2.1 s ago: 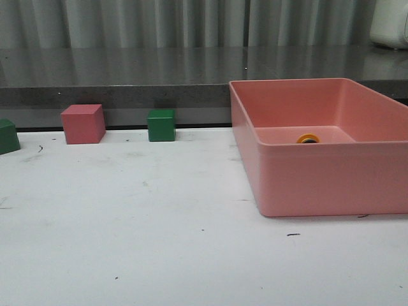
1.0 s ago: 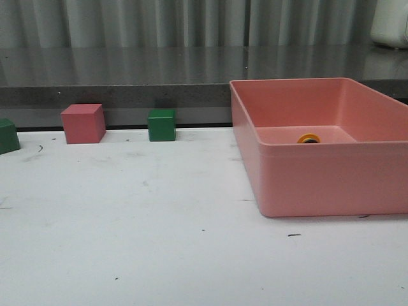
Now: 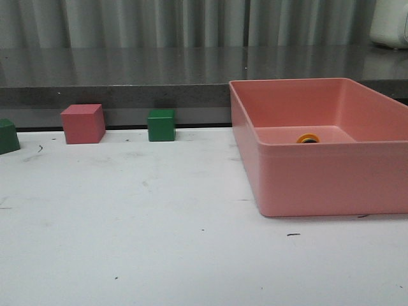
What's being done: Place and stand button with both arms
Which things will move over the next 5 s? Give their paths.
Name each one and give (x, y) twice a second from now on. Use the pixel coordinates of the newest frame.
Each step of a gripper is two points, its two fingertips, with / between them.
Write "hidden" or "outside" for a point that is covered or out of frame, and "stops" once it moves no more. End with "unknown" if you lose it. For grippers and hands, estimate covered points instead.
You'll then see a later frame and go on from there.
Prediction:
yellow-capped push button: (314, 154) (314, 154) (314, 154) (314, 154) (314, 154) (314, 154) (314, 154) (314, 154) (316, 154) (319, 131) (285, 78)
robot's right gripper: outside outside outside outside (399, 23)/outside (324, 98)/(372, 94) (295, 139)/(337, 138) (287, 154)/(328, 154) (300, 162)/(330, 162) (305, 150)/(329, 150) (273, 65)/(299, 65)

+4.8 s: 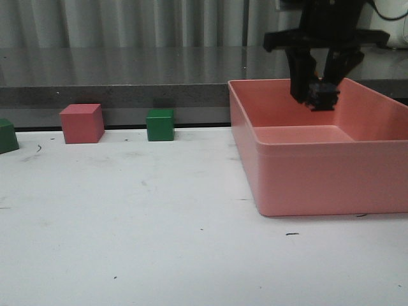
yellow-capped push button: (321, 91) (224, 56) (162, 123) (126, 173) (129, 189) (132, 202) stops
robot's right gripper: (296, 96)/(321, 96) (196, 56)/(225, 60) (98, 137)/(133, 140) (108, 191)/(139, 193) (116, 201)/(148, 203) (110, 169)/(149, 172) (140, 82)/(181, 76) (233, 16)/(278, 13) outside outside outside

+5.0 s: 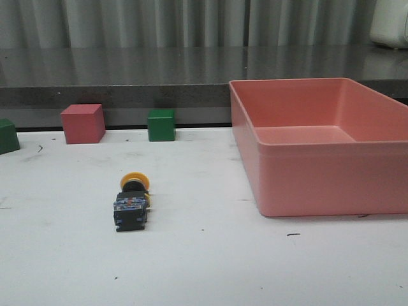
yellow-capped push button: (132, 202) (132, 202) (132, 202) (132, 202) (131, 202) (129, 202) (119, 197) (81, 167) (44, 138) (17, 114) (28, 137)
robot's left gripper: outside outside (62, 123)/(106, 135) (100, 169)/(146, 176) (105, 186)/(149, 186) (107, 203)/(151, 202) (124, 208)/(145, 208) (120, 143)/(141, 143) (28, 104)/(50, 102) (18, 110)/(39, 109) (50, 139)/(69, 139)

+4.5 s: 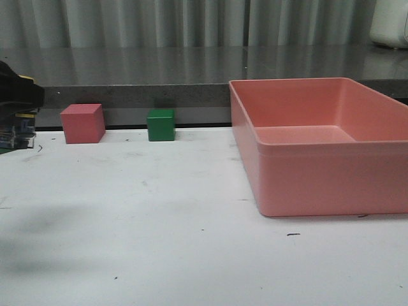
yellow-capped push button: (18, 114) (28, 138) (38, 162) (39, 174) (36, 180) stops
robot's left gripper: (19, 110)/(40, 109) (50, 143)/(68, 144) (44, 170)/(62, 170) (45, 169)/(64, 170) (39, 176)/(71, 177) (5, 164)/(42, 166) outside outside outside stops

